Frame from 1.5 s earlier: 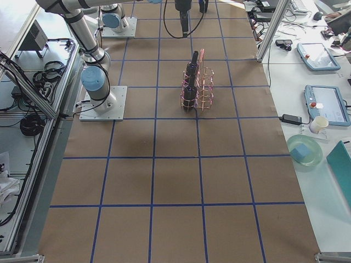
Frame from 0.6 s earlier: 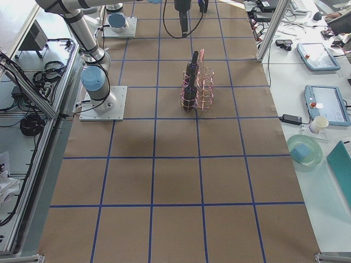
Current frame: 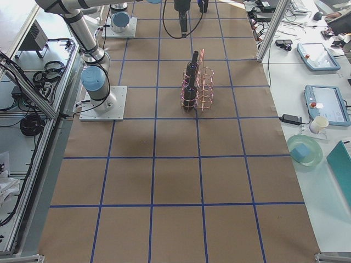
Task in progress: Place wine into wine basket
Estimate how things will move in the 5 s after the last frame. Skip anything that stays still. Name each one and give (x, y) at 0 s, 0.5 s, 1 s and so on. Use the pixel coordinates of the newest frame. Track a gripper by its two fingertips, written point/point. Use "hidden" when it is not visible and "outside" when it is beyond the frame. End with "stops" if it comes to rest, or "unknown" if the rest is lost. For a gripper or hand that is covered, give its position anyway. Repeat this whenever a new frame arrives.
dark wine bottle: (204, 2) (204, 2) (204, 2) (204, 2) (204, 2) (204, 2) (195, 7) (185, 17) (179, 26) (177, 32) (176, 36)
robot's left gripper: outside outside outside outside outside outside outside outside (179, 7)/(180, 11) (178, 15)/(179, 18) (177, 14)/(179, 19)

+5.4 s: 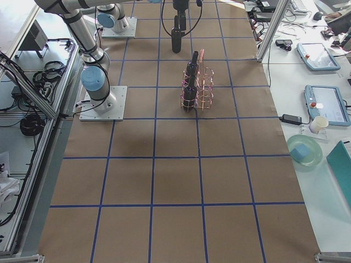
robot's left gripper: outside/(185, 8) outside outside outside outside outside outside outside stops
robot's right gripper: (181, 26)/(182, 37) (178, 19)/(178, 29) (172, 10)/(170, 20) (172, 10)/(171, 19) (172, 10)/(171, 20) (172, 11)/(171, 21) (173, 11)/(171, 20) (175, 12)/(173, 21) (175, 14)/(174, 23) (178, 15)/(177, 24) (179, 16)/(178, 26)

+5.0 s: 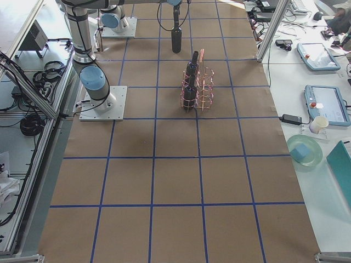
dark wine bottle: (176, 37) (176, 37) (176, 37) (176, 37) (176, 37) (176, 37) (176, 37) (177, 34) (178, 31) (174, 38) (171, 45)
robot's right gripper: (179, 16)/(178, 26) (179, 18)/(178, 27) (179, 20)/(178, 28) (178, 21)/(177, 27) (177, 22)/(177, 27) (177, 22)/(176, 27) (175, 21)/(175, 27) (175, 22)/(175, 26) (176, 19)/(176, 23) (176, 20)/(176, 24) (172, 28)/(172, 32)

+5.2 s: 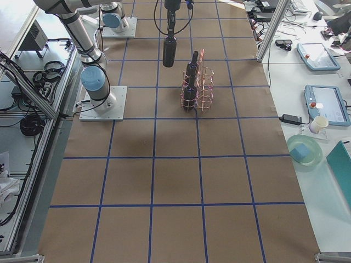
dark wine bottle: (169, 48) (180, 56) (189, 63) (191, 65) (193, 68) (194, 70) (193, 72) (192, 74) (191, 77) (191, 81) (191, 82)
robot's right gripper: (170, 31)/(170, 35) (176, 40)/(176, 43) (189, 48)/(189, 52) (194, 52)/(194, 56) (194, 55)/(194, 59) (194, 53)/(194, 58) (192, 54)/(192, 58) (192, 56)/(191, 60) (191, 63)/(191, 67) (191, 68)/(190, 72) (192, 64)/(192, 70)

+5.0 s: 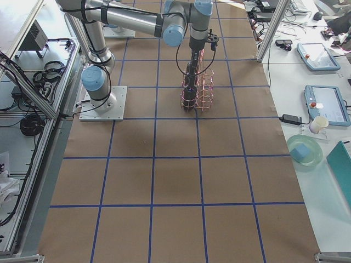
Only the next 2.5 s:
robot's right gripper: (192, 65)/(192, 71) (195, 37)/(195, 48) (189, 23)/(190, 33) (190, 23)/(191, 34) (192, 26)/(193, 37) (191, 27)/(192, 38)

